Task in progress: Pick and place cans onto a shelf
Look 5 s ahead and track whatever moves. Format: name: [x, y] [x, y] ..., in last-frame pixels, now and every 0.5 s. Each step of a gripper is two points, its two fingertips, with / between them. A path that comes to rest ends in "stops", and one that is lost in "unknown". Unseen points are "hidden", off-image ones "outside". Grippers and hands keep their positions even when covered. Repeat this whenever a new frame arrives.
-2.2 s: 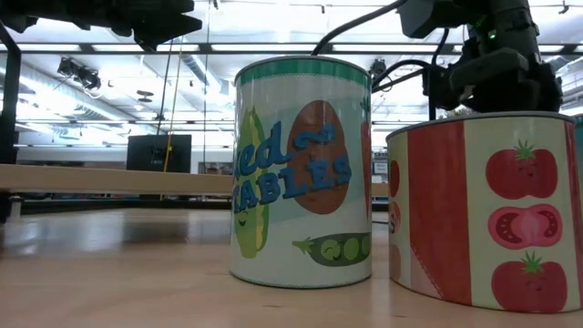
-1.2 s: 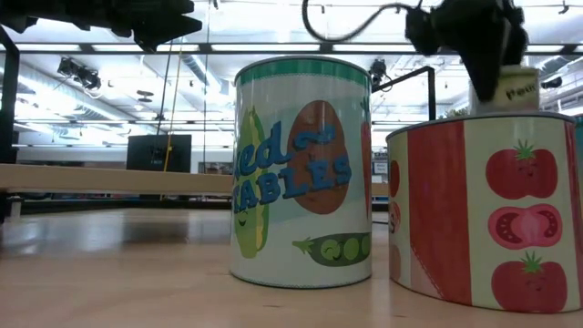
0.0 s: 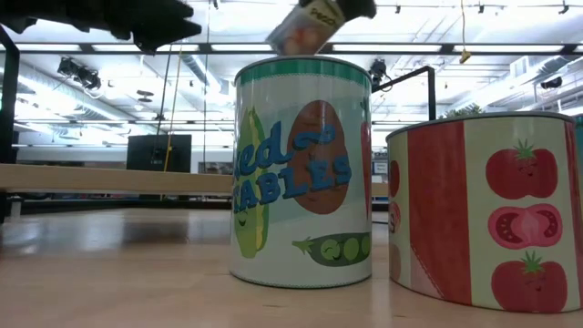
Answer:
peach can: [305, 32] [268, 51] [299, 109] [351, 140] stops
robot's left gripper: [202, 30]/[193, 13] [197, 48]/[193, 38] [188, 53]/[183, 43] stops
robot's right gripper: [296, 6]/[314, 34] [256, 24]/[275, 54] [274, 83]/[297, 103] [277, 83]/[302, 105] [257, 95]/[282, 120] [260, 100]/[285, 126] [250, 109]/[276, 127] [248, 85]/[270, 105] [255, 58]/[255, 51] [285, 116]/[279, 85] [284, 131]/[281, 101]

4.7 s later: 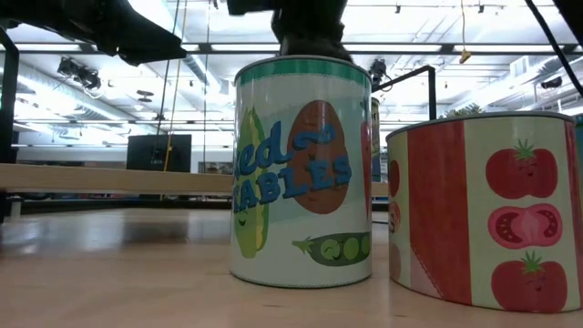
teal and yellow can: [576, 182] [576, 182] [576, 182] [576, 182] [576, 182] [576, 182] [576, 182] [576, 182] [576, 182] [558, 149] [504, 108]
robot's right gripper: [284, 124]/[280, 94] [282, 132]/[280, 102] [252, 45]/[256, 53] outside/[369, 35] outside/[461, 40] [534, 108]/[537, 128] [581, 140]/outside outside outside [569, 140]/[575, 168] [515, 115]/[504, 149]

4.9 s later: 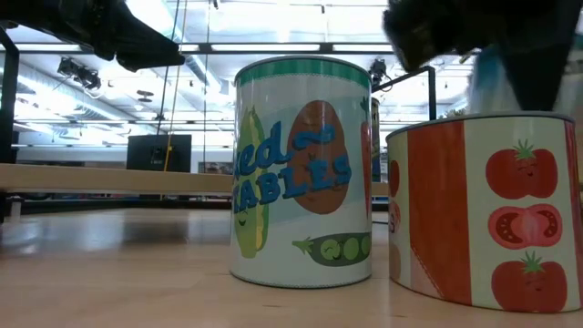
teal and yellow can: [521, 111] [391, 84] [328, 94] [313, 107] hidden hidden hidden hidden hidden hidden hidden
robot's right gripper: [531, 113]/[520, 154] [376, 84]/[384, 105] [304, 105]/[315, 119] [281, 109]/[290, 124] [276, 119]/[290, 131] [308, 122]/[304, 127] [323, 124]/[311, 123] [318, 83]/[311, 87] [269, 39]/[270, 40] [299, 89]/[292, 68] [320, 81]/[314, 60]

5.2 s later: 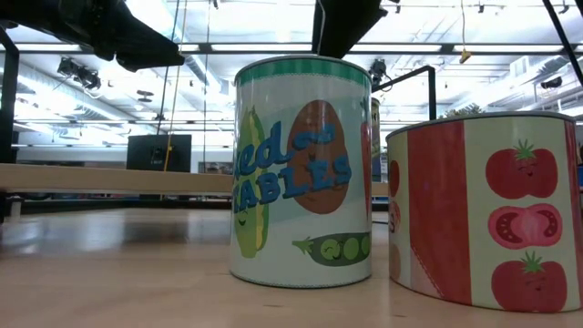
robot's right gripper: [320, 76]/[315, 55] [327, 56]/[324, 46] outside/[333, 2] outside/[538, 50] outside outside outside outside outside outside [465, 16]/[448, 65]

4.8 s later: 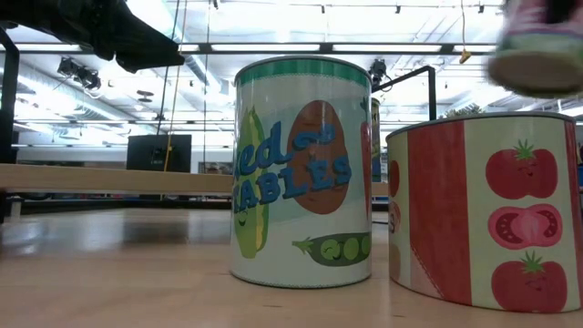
green and pink peas can: [545, 42] [354, 33] [278, 50] [234, 58] [236, 62] [216, 101] [214, 120] [211, 147] [217, 152] stops
robot's left gripper: [185, 60]/[179, 48] [185, 61]/[179, 48] [184, 64]/[178, 53] [184, 64]/[178, 53] [184, 64]/[178, 52] [180, 60]/[173, 48] [179, 60]/[172, 48] [178, 64]/[171, 52] [178, 64]/[171, 52] [167, 91]/[158, 82] [184, 115]/[181, 112]
robot's right gripper: [555, 20]/[534, 70] [341, 29]/[340, 54] [223, 50]/[233, 55] [235, 78]/[240, 76] [223, 57]/[228, 59] [205, 99]/[210, 105] [200, 115]/[205, 121] [207, 152]/[210, 151] [212, 155]/[217, 147] [218, 109]/[223, 103] [214, 78]/[224, 73]

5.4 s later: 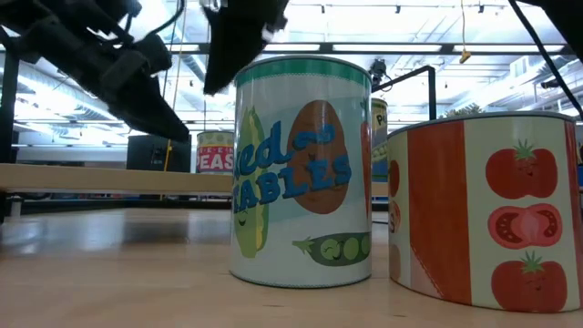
robot's left gripper: [189, 140]/[190, 134] [212, 145]/[215, 140] [211, 150]/[208, 143] [200, 151]/[193, 145] [213, 146]/[212, 144] [217, 149]/[214, 147] [215, 151]/[211, 149] [203, 134]/[197, 127] [198, 124]/[192, 114] stops
robot's right gripper: [207, 95]/[220, 86] [219, 125]/[231, 99] [226, 132]/[234, 105] [237, 130]/[241, 103] [231, 119]/[237, 93] [239, 136]/[242, 109] [243, 128]/[244, 100] [205, 12]/[210, 41] outside/[364, 42] [573, 16]/[445, 97] outside/[476, 203]

